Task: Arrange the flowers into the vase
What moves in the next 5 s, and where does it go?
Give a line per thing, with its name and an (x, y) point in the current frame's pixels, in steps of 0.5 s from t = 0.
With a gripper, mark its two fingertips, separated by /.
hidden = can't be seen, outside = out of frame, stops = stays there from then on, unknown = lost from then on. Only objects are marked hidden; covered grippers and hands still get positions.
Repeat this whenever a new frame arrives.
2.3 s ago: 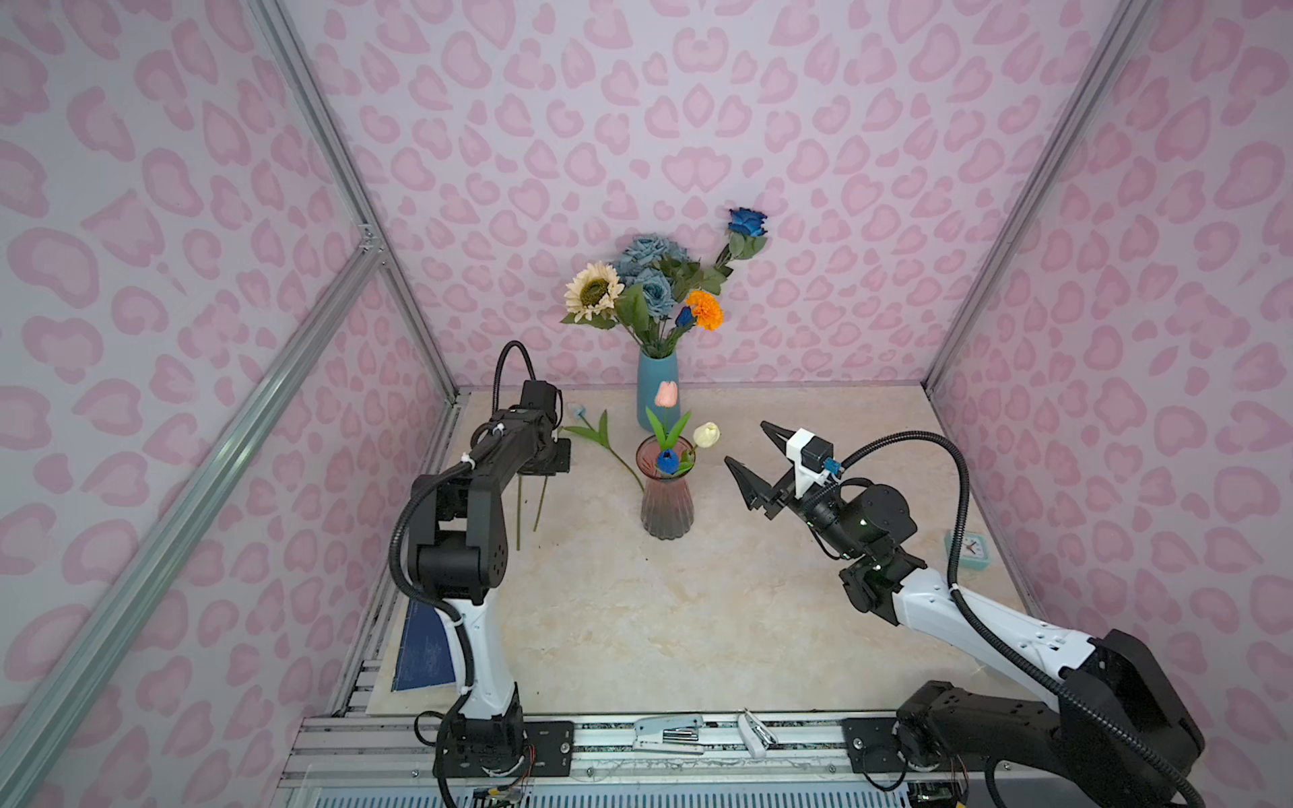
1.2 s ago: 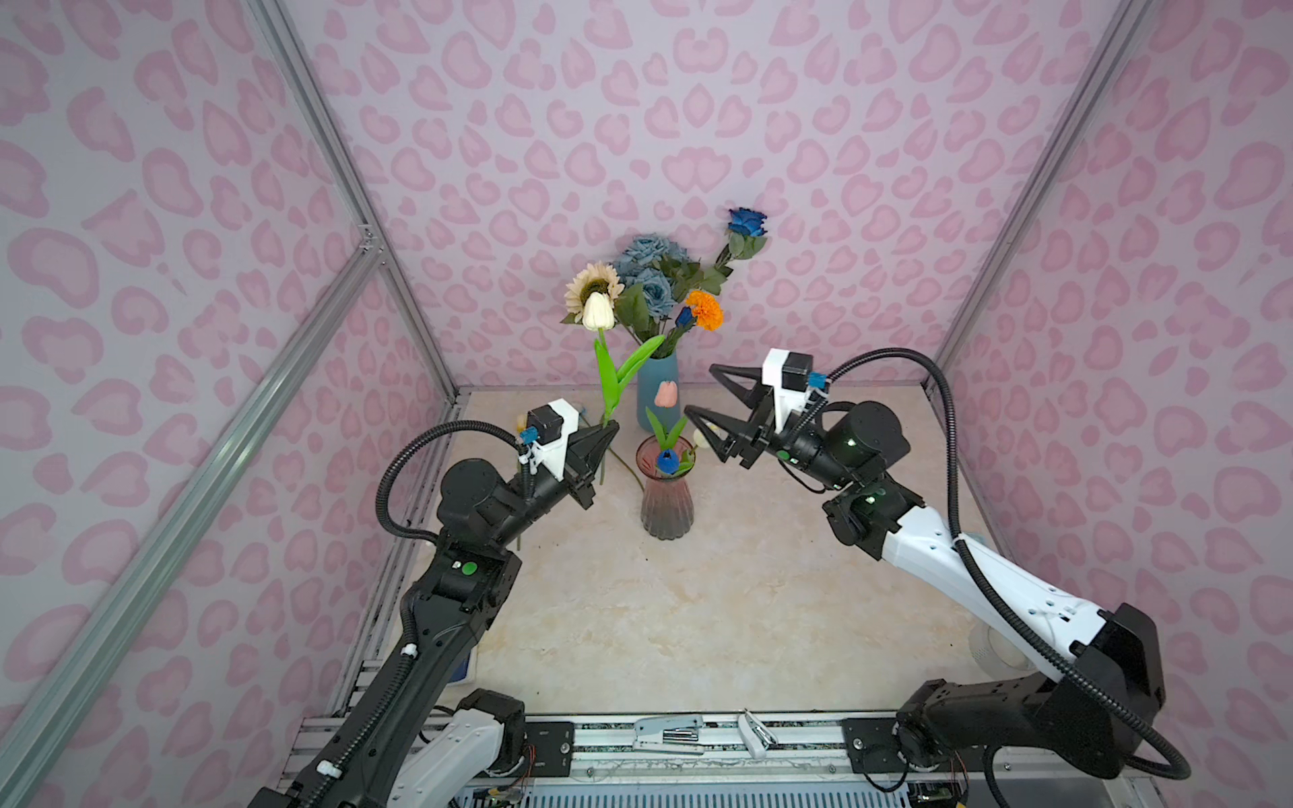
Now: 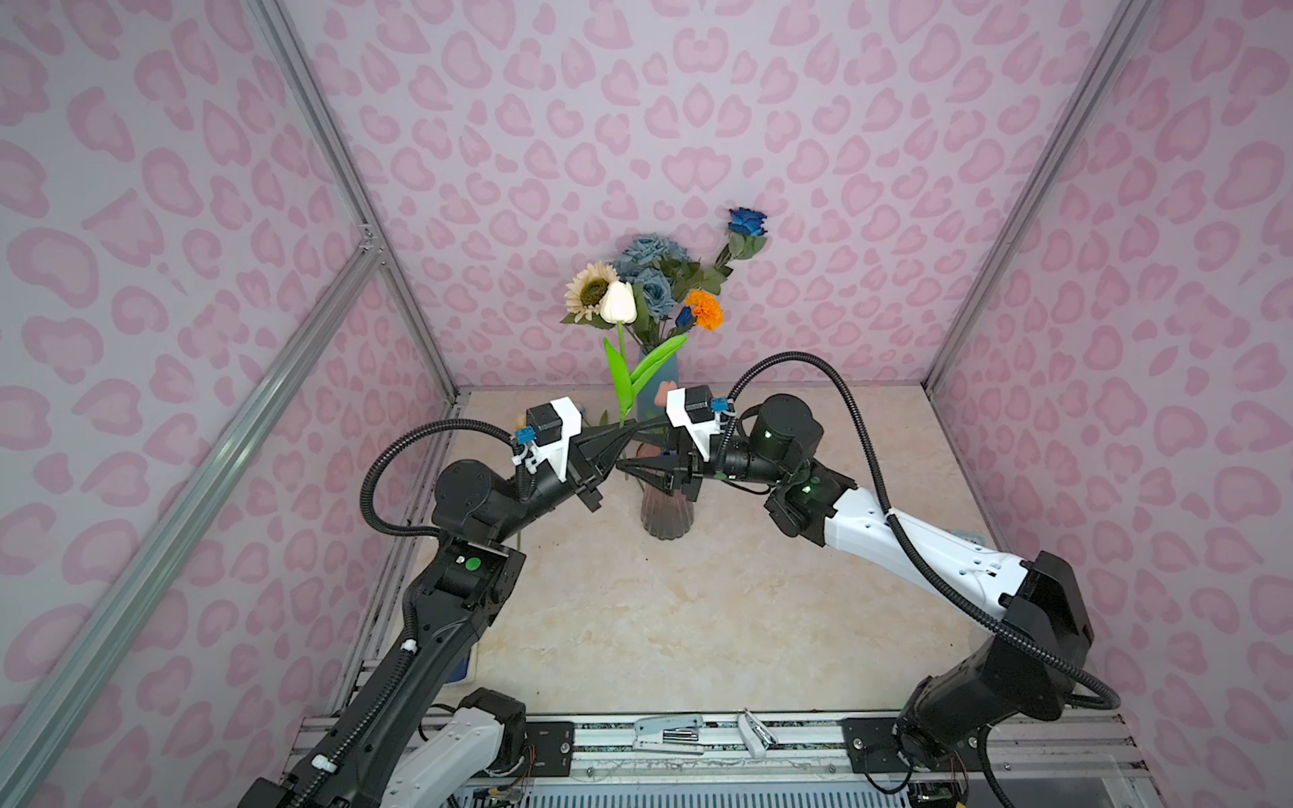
white tulip: (632, 372) (642, 357) (651, 342) (670, 333) (691, 326) (713, 319) (736, 308) (727, 315) (707, 325) (694, 332) (681, 339)
robot's left gripper: (636, 424)/(638, 426) (639, 422)/(640, 424) (610, 403)/(647, 443) (582, 413)/(633, 446) (585, 414)/(634, 445) (587, 412)/(635, 444) (590, 409)/(638, 442) (591, 411)/(639, 445) (588, 425)/(636, 457) stops
robot's right gripper: (617, 462)/(621, 432) (613, 452)/(613, 447) (625, 435)/(626, 433) (662, 391)/(663, 390) (682, 375)/(683, 374) (690, 386)/(691, 385) (705, 369)/(706, 368) (706, 381)/(706, 380) (680, 395)/(680, 394) (672, 397)/(673, 396) (662, 410)/(662, 409)

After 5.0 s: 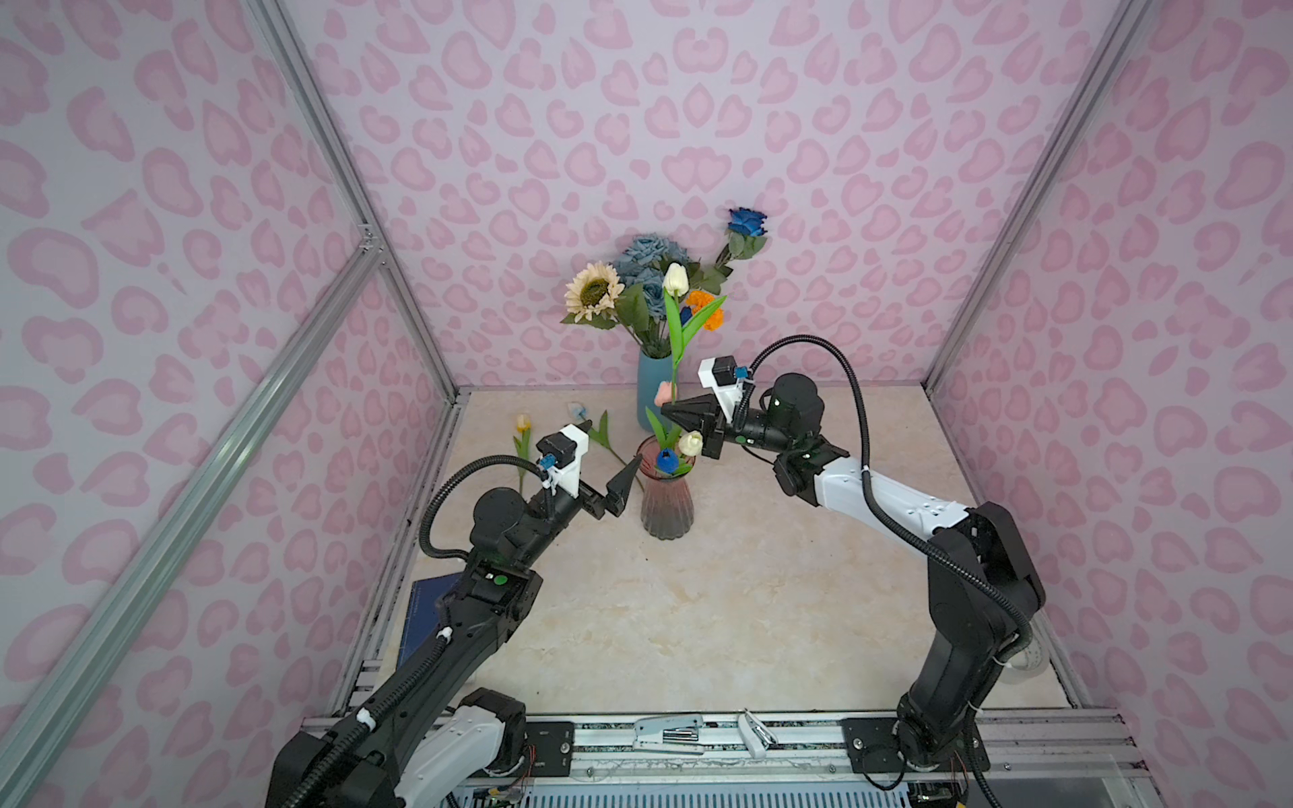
white tulip: (681, 339) (664, 352) (657, 356) (655, 356) (665, 362) (639, 386) (611, 433) (630, 446) stops
robot's left gripper: (592, 423)/(639, 455) (594, 425)/(641, 457) (594, 425)/(641, 458) (591, 426)/(639, 459) (591, 422)/(639, 456) (592, 421)/(640, 455) (594, 417)/(640, 448) (521, 401)/(571, 410) (504, 431)/(541, 418) (504, 495)/(533, 490) (522, 495)/(530, 493)
robot's right gripper: (662, 410)/(662, 409) (652, 419)/(652, 418) (645, 431)/(645, 430) (644, 426)/(644, 425) (658, 425)/(660, 422) (651, 448)/(656, 432) (668, 444)/(674, 427) (687, 414)/(697, 395) (714, 420)/(729, 402) (717, 437)/(733, 420) (725, 445)/(741, 428)

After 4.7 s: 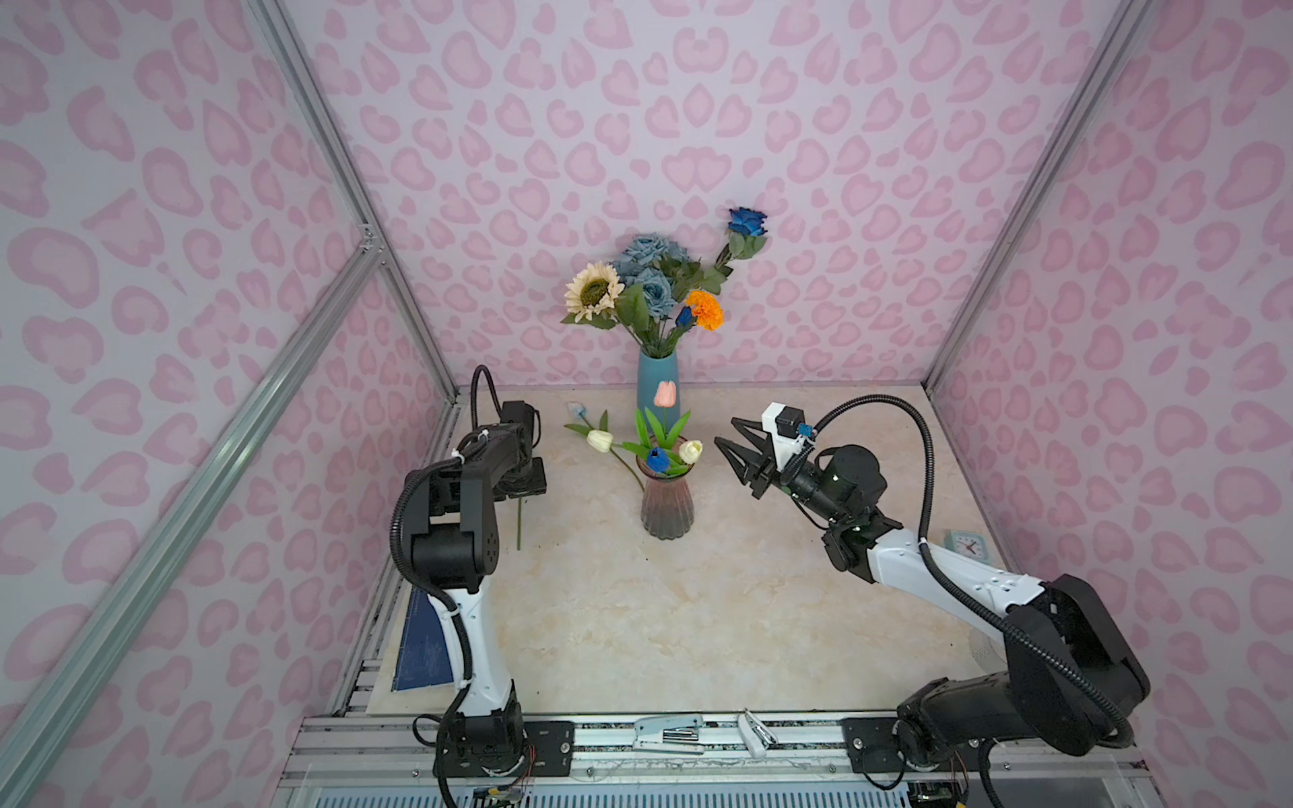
yellow tulip: (521, 477) (523, 479) (529, 459) (551, 411) (574, 364) (621, 362) (627, 368) (628, 374) (631, 394) (621, 441) (630, 452)
robot's left gripper: (506, 496)/(533, 492) (526, 498)/(527, 497) (521, 483)/(522, 483) (538, 454)/(539, 454) (582, 421)/(583, 422) (631, 416)/(632, 417) (638, 422)/(639, 423) (639, 415)/(640, 416) (645, 437)/(646, 438) stops

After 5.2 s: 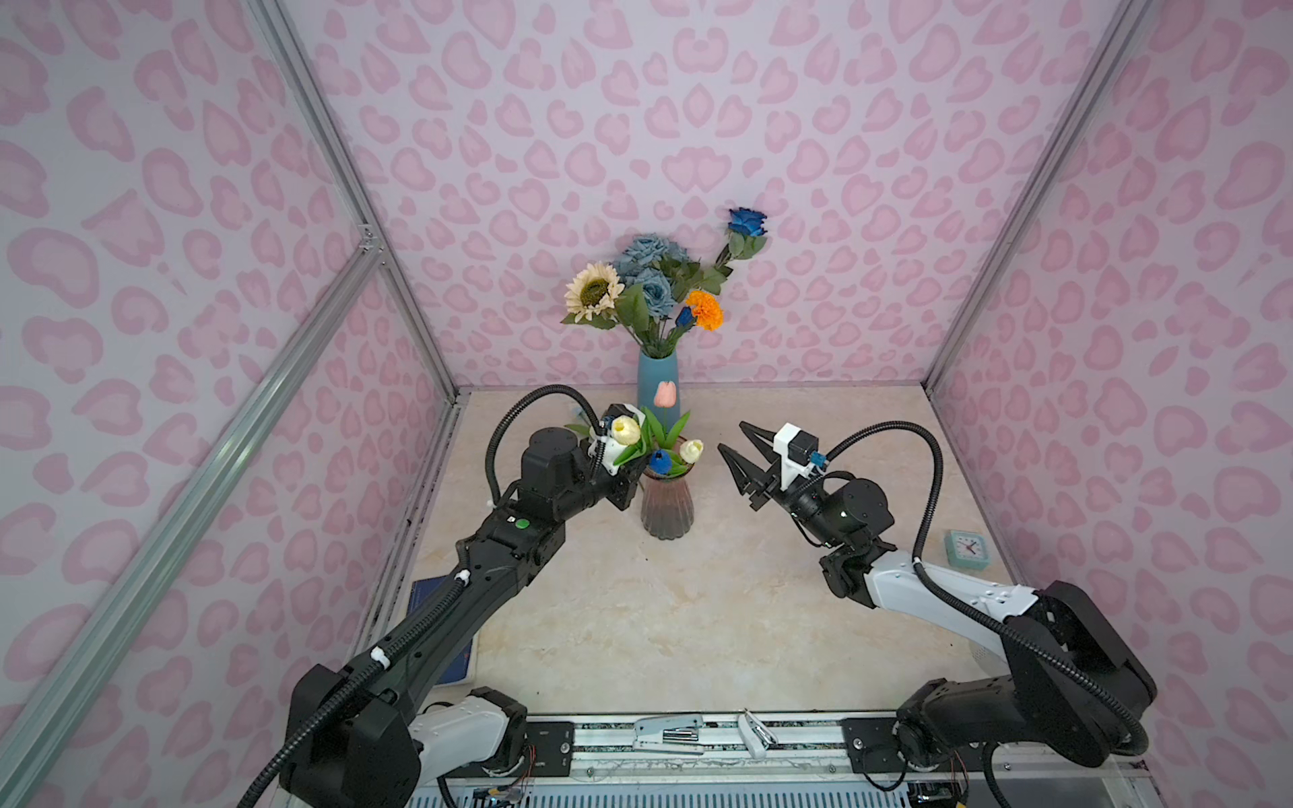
yellow tulip: (636, 448) (651, 430) (647, 417) (657, 435) (667, 450) stops
pale blue tulip: (606, 442) (606, 442) (606, 442) (606, 442) (606, 442) (606, 442) (606, 442) (606, 442) (603, 447) (577, 428) (551, 395)
robot's left gripper: (644, 443)/(654, 452) (637, 428)/(655, 443) (618, 411)/(645, 429) (622, 424)/(656, 452) (598, 404)/(642, 437) (520, 410)/(559, 403) (574, 440)/(599, 431) (597, 458)/(623, 450) (605, 460)/(606, 460) (575, 452)/(576, 452) (562, 420)/(563, 420)

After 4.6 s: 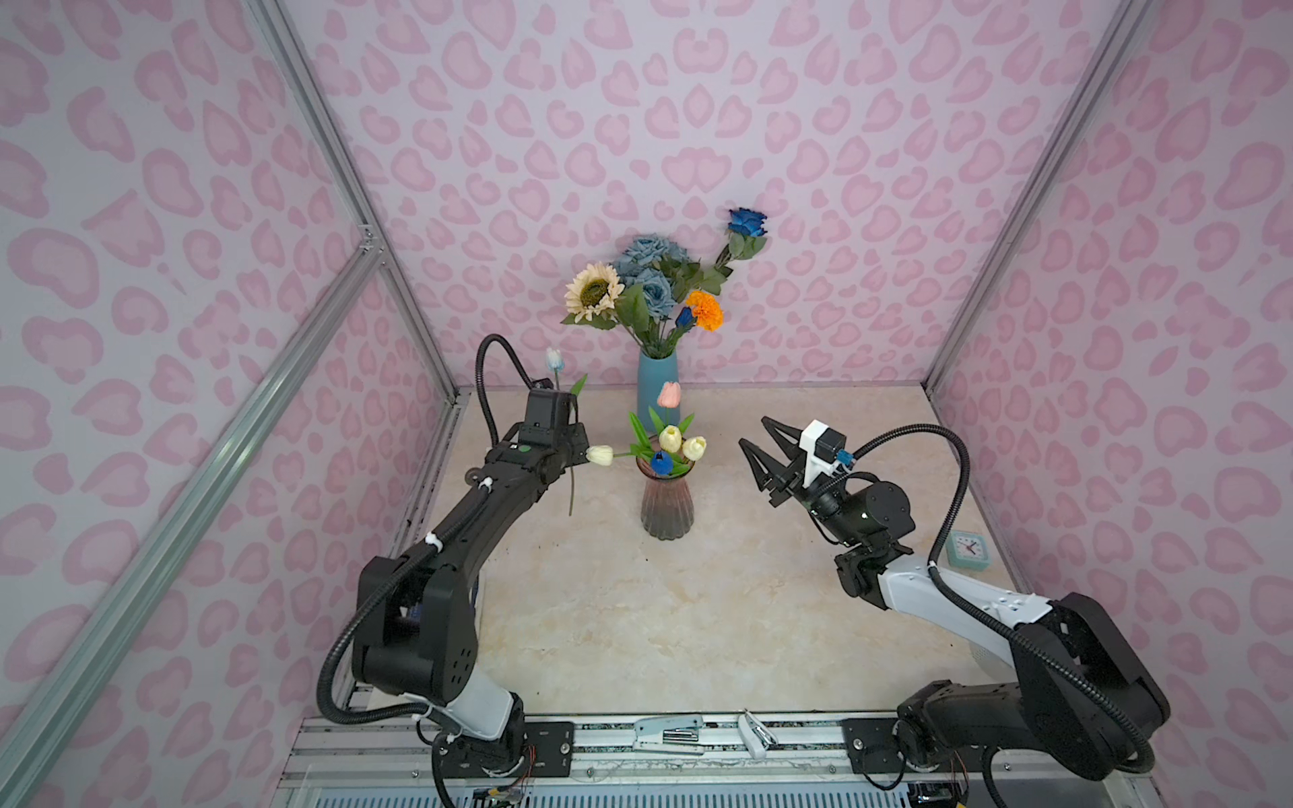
pale blue tulip: (568, 420) (545, 386) (601, 379) (648, 378) (644, 383) (634, 390) (635, 385) (636, 380) (634, 385) (634, 393) (630, 415)
robot's left gripper: (567, 441)/(568, 441) (554, 418)/(555, 418) (602, 410)/(602, 410) (654, 414)/(655, 414) (645, 416)/(646, 417) (637, 417)/(638, 418) (639, 413)/(640, 414) (643, 406)/(644, 406) (643, 415)/(644, 415) (643, 416)/(644, 417) (635, 429)/(644, 434)

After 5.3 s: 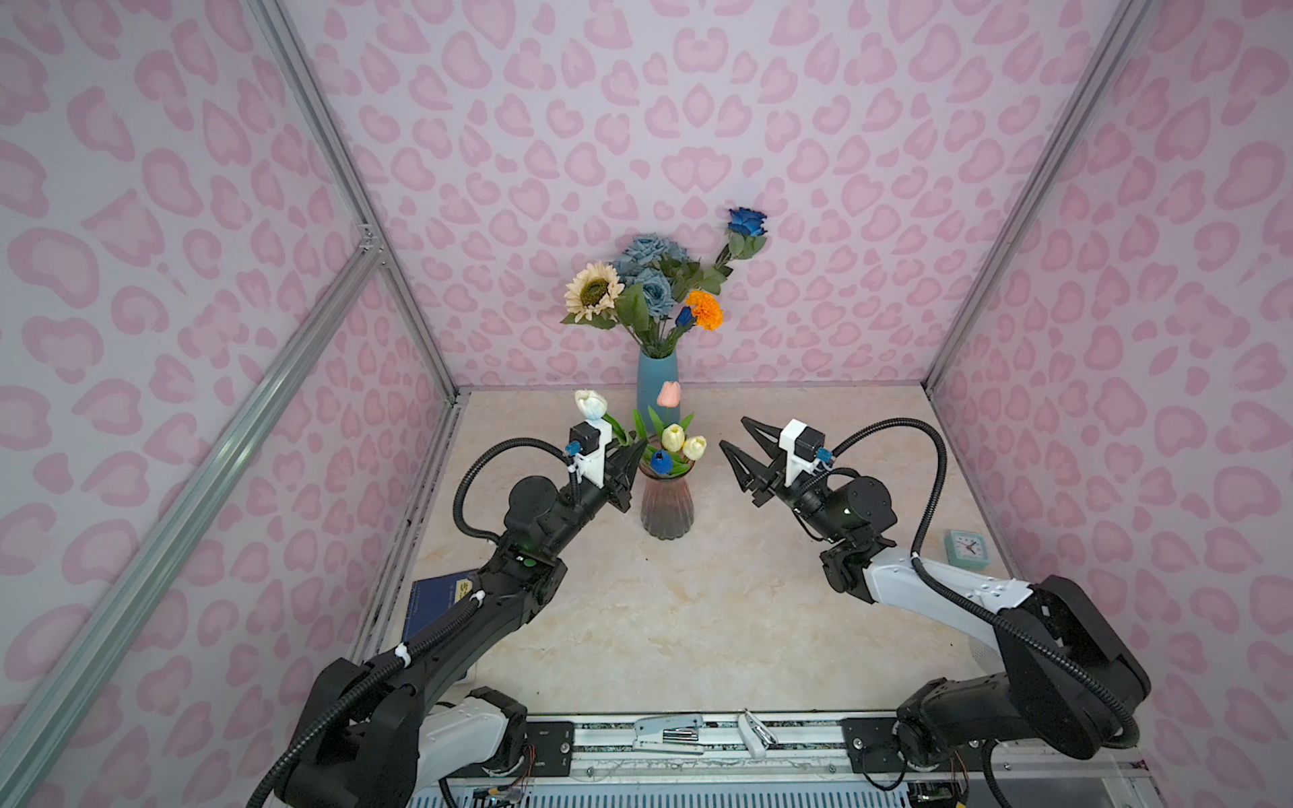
white tulip: (632, 452) (632, 452) (632, 452) (632, 452) (632, 452) (632, 452) (633, 452) (638, 447) (663, 430) (717, 375) (733, 347)
yellow tulip: (669, 452) (671, 450) (671, 450) (671, 450) (671, 450) (671, 450) (671, 450) (676, 445) (702, 427) (750, 370) (760, 347)
pale blue tulip: (622, 436) (653, 446) (652, 449) (651, 451) (651, 452) (651, 452) (651, 452) (656, 447) (683, 429) (731, 370) (739, 347)
ribbed pink-grey glass vase: (667, 493) (667, 493) (667, 493) (667, 493) (667, 493) (667, 493) (667, 492) (672, 490) (695, 475) (744, 428) (747, 402)
robot's left gripper: (636, 434)/(647, 440) (634, 429)/(660, 449) (604, 428)/(637, 449) (542, 445)/(601, 461) (552, 469)/(607, 485) (561, 468)/(614, 486) (563, 466)/(616, 485) stops
robot's right gripper: (722, 441)/(742, 420) (718, 440)/(738, 419) (724, 442)/(746, 419) (735, 456)/(768, 428) (678, 509)/(702, 476) (652, 493)/(677, 461) (646, 481)/(670, 453) (651, 479)/(671, 456) (675, 468)/(696, 447) (732, 402)/(754, 389) (736, 377)/(757, 366)

